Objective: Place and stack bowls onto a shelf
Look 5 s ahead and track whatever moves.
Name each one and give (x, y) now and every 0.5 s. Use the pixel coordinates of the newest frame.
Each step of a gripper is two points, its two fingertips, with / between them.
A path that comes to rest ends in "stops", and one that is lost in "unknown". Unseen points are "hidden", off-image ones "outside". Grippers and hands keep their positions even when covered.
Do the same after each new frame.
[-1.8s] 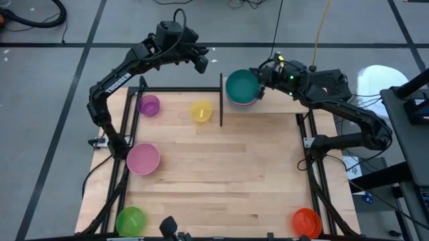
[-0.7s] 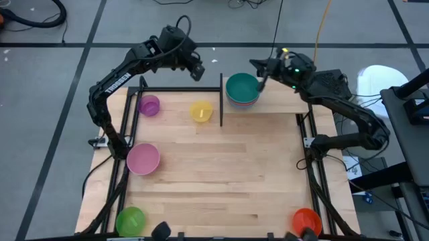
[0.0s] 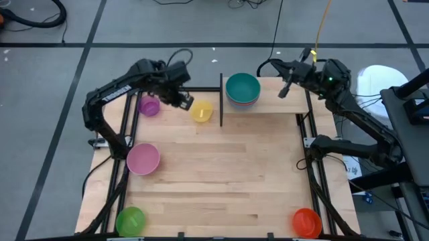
pink bowl: (143, 159) (143, 159) (143, 159) (143, 159) (143, 159) (143, 160) (141, 162) (144, 160) (161, 143) (181, 98) (205, 66)
robot's left gripper: (177, 105)/(180, 106) (160, 139)/(163, 139) (154, 159)/(157, 160) (149, 167)/(152, 168) (155, 168)/(158, 169) (156, 165)/(159, 166) (157, 167)/(160, 168) (154, 168)/(155, 168) (177, 152)/(177, 152) (192, 101)/(192, 101) (219, 78)/(219, 79)
robot's right gripper: (273, 61)/(273, 61) (273, 61)/(273, 61) (273, 61)/(273, 61) (273, 61)/(273, 61) (273, 61)/(273, 61) (273, 61)/(273, 61) (273, 61)/(273, 61) (273, 61)/(273, 61) (273, 61)/(273, 61) (275, 60)/(275, 60) (286, 63)/(286, 63)

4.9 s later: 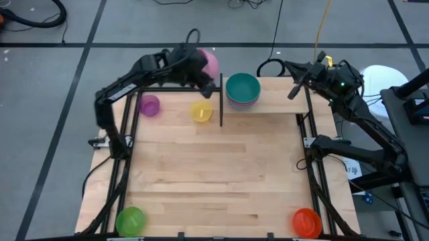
pink bowl: (202, 66) (215, 69) (225, 75) (231, 83) (234, 84) (241, 88) (247, 92) (247, 92) (247, 92) (245, 89) (242, 86)
robot's left gripper: (213, 80)/(213, 80) (228, 84)/(228, 84) (231, 90)/(231, 90) (235, 96)/(235, 97) (240, 89)/(241, 92) (226, 74)/(228, 77) (212, 68)/(215, 71) (210, 68)/(212, 71) (210, 68)/(212, 71) (209, 69)/(211, 72) (207, 71)/(209, 74)
robot's right gripper: (285, 62)/(285, 62) (284, 66)/(284, 66) (283, 66)/(283, 66) (282, 67)/(282, 67) (282, 69)/(282, 69) (265, 77)/(265, 77) (259, 85)/(259, 85) (265, 117)/(265, 117) (257, 112)/(257, 112) (250, 109)/(250, 109) (248, 105)/(248, 105)

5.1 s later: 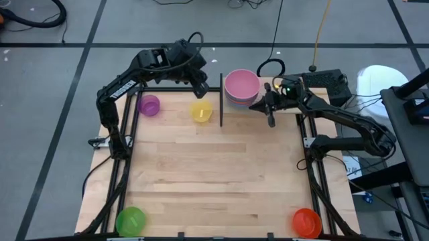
robot's left gripper: (204, 75)/(206, 78) (192, 90)/(194, 93) (192, 90)/(194, 93) (194, 95)/(196, 98) (197, 104)/(199, 107) (198, 109)/(200, 112) (198, 109)/(200, 113) (199, 109)/(200, 113) (199, 109)/(200, 113) (200, 117)/(201, 120) (200, 124)/(201, 127)
robot's right gripper: (249, 107)/(249, 107) (270, 129)/(270, 129) (302, 164)/(302, 164) (310, 170)/(310, 170) (313, 173)/(312, 171) (314, 175)/(313, 174) (293, 162)/(292, 161) (291, 191)/(290, 190) (296, 211)/(296, 208) (301, 213)/(300, 211) (300, 213)/(298, 210)

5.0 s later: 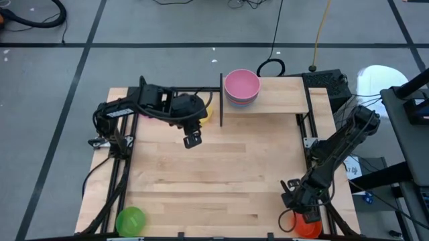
orange bowl: (306, 223) (296, 208) (285, 193) (274, 179) (278, 140) (281, 113) (282, 103) (284, 93) (281, 94) stops
robot's left gripper: (200, 124)/(201, 127) (200, 126)/(201, 130) (200, 126)/(201, 130) (200, 126)/(201, 129) (200, 125)/(201, 129) (200, 121)/(201, 124) (199, 116)/(201, 119) (199, 116)/(201, 118) (199, 113)/(201, 116) (199, 113)/(201, 116) (194, 102)/(197, 103)
robot's right gripper: (300, 213)/(298, 210) (294, 210)/(294, 210) (287, 200)/(287, 200) (276, 167)/(276, 167) (276, 124)/(276, 124) (296, 99)/(296, 99) (298, 84)/(298, 84) (291, 89)/(291, 89) (288, 89)/(290, 88) (289, 87)/(292, 84) (290, 83)/(293, 80)

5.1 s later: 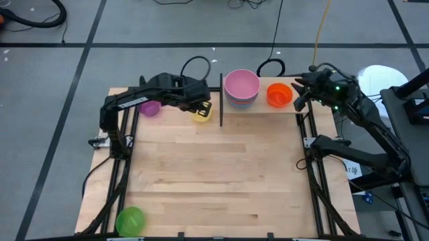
yellow bowl: (200, 111) (200, 111) (200, 111) (200, 111) (200, 111) (200, 111) (200, 112) (199, 113) (191, 105) (192, 91) (209, 84)
robot's left gripper: (191, 103)/(195, 105) (189, 103)/(192, 103) (187, 108)/(190, 108) (188, 110)/(191, 110) (190, 110)/(192, 110) (189, 108)/(192, 108) (189, 112)/(192, 112) (191, 114)/(191, 114) (180, 103)/(180, 103) (175, 89)/(175, 89) (204, 79)/(204, 79)
robot's right gripper: (292, 83)/(295, 79) (294, 82)/(298, 79) (294, 82)/(298, 79) (294, 82)/(298, 78) (294, 80)/(298, 77) (294, 80)/(298, 77) (294, 80)/(298, 77) (294, 80)/(298, 77) (295, 80)/(298, 77) (303, 75)/(307, 72) (306, 77)/(310, 74)

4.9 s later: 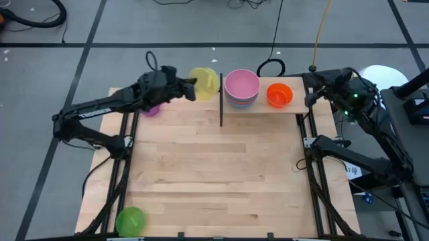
yellow bowl: (204, 84) (228, 84) (227, 75) (247, 69) (253, 71) (254, 73) (253, 73) (253, 74) (254, 76) (256, 78) (257, 78)
robot's left gripper: (197, 79)/(197, 79) (221, 77)/(221, 77) (218, 67)/(218, 67) (237, 60)/(237, 60) (244, 60)/(244, 60) (243, 63)/(243, 63) (242, 62)/(242, 62) (242, 64)/(242, 64) (245, 69)/(245, 69) (245, 73)/(246, 73) (246, 72)/(249, 74)
robot's right gripper: (308, 75)/(312, 72) (289, 98)/(290, 94) (269, 92)/(270, 87) (259, 87)/(260, 82) (261, 83)/(263, 79) (269, 77)/(273, 73) (267, 79)/(271, 75) (262, 81)/(266, 77) (266, 75)/(270, 72) (269, 72)/(270, 71) (269, 72)/(269, 72)

